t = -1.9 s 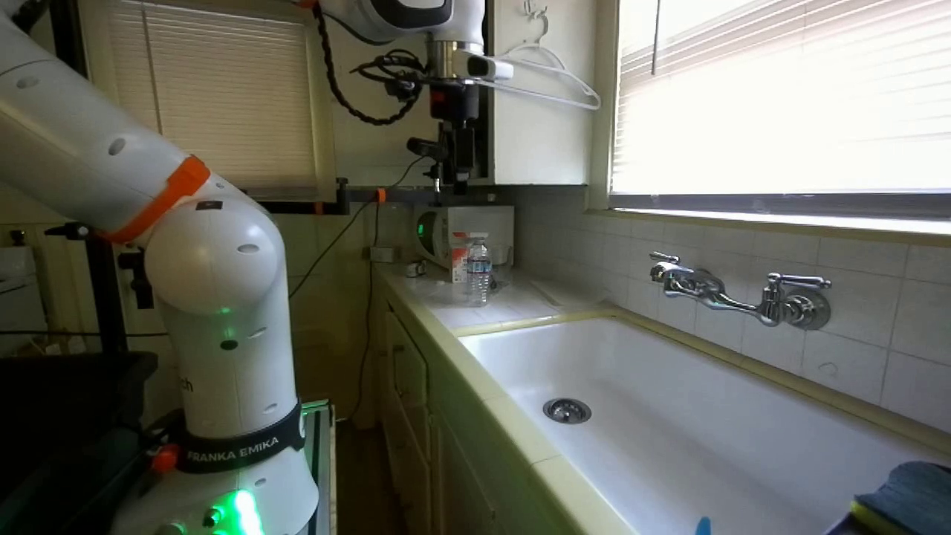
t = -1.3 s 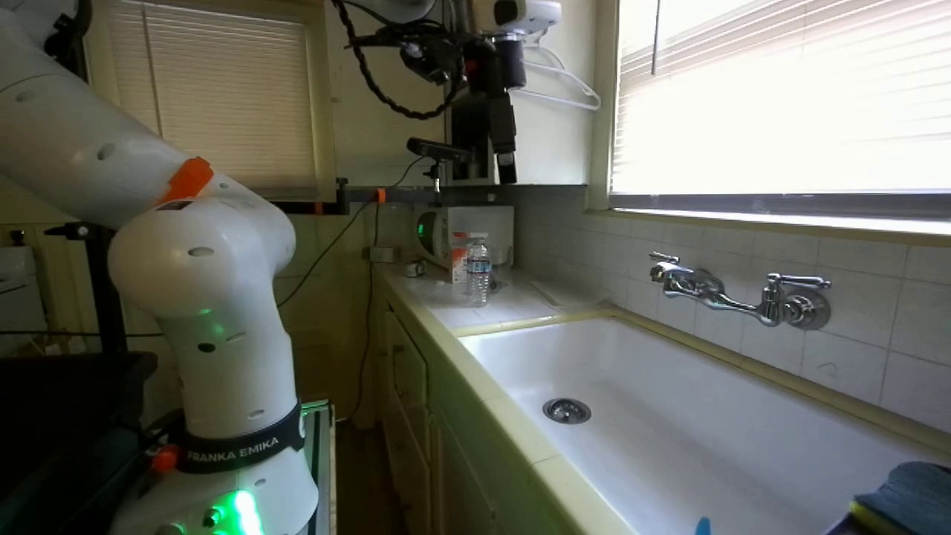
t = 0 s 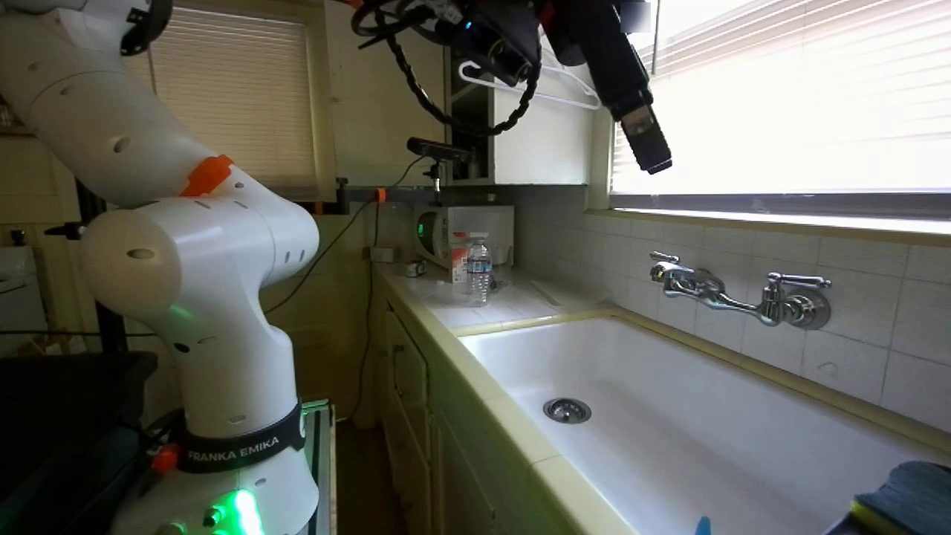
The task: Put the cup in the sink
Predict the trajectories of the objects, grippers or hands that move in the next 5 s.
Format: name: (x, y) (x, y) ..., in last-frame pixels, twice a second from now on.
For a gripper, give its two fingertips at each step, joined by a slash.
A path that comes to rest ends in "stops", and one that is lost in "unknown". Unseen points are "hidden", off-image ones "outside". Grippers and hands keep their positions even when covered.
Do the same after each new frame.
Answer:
gripper: (661, 165)/(663, 173) (722, 167)/(737, 166) outside outside outside outside outside outside outside outside outside

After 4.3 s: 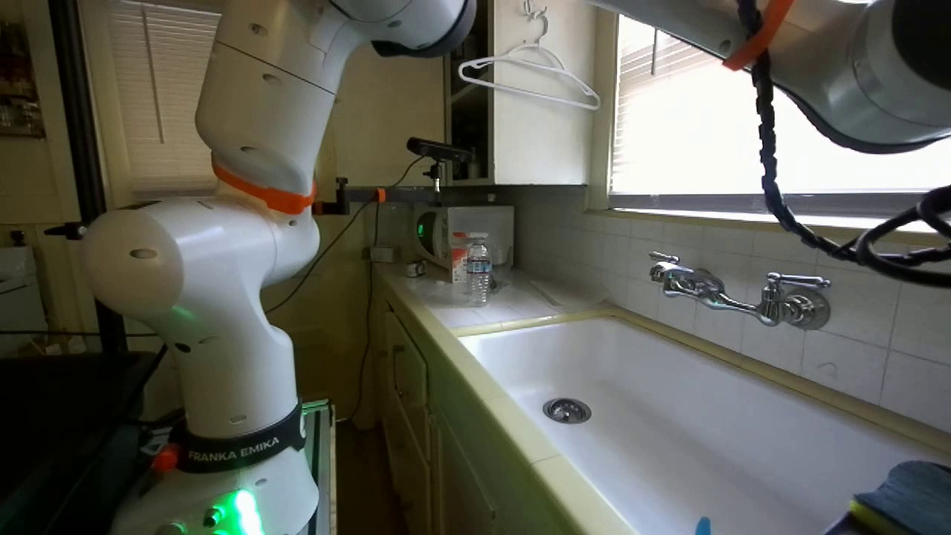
purple plastic cup: hidden hidden hidden hidden hidden hidden hidden hidden hidden (928, 323) (871, 332)
gripper: outside outside outside outside outside outside outside outside outside outside/(901, 280) (844, 317)/(798, 300)

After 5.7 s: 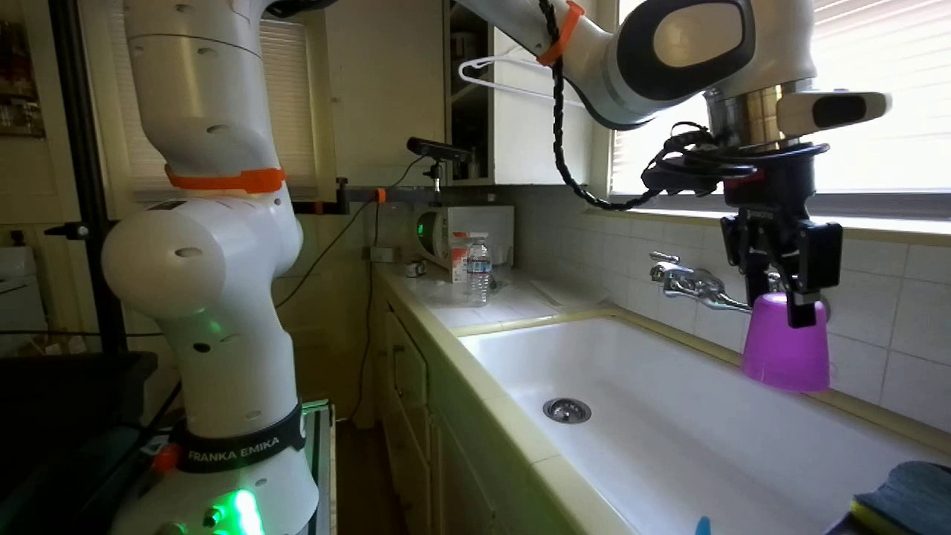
purple plastic cup: (788, 345) (763, 371) (743, 404) (745, 454) (758, 495) (763, 513) (768, 520) stops
gripper: (802, 326)/(762, 308) (774, 342)/(738, 324) (760, 395)/(727, 372) (760, 447)/(726, 420) (779, 494)/(741, 462) (787, 517)/(748, 484) (802, 530)/(750, 487) (807, 516)/(749, 470) (819, 489)/(759, 447) (802, 441)/(744, 403) (772, 400)/(718, 368)

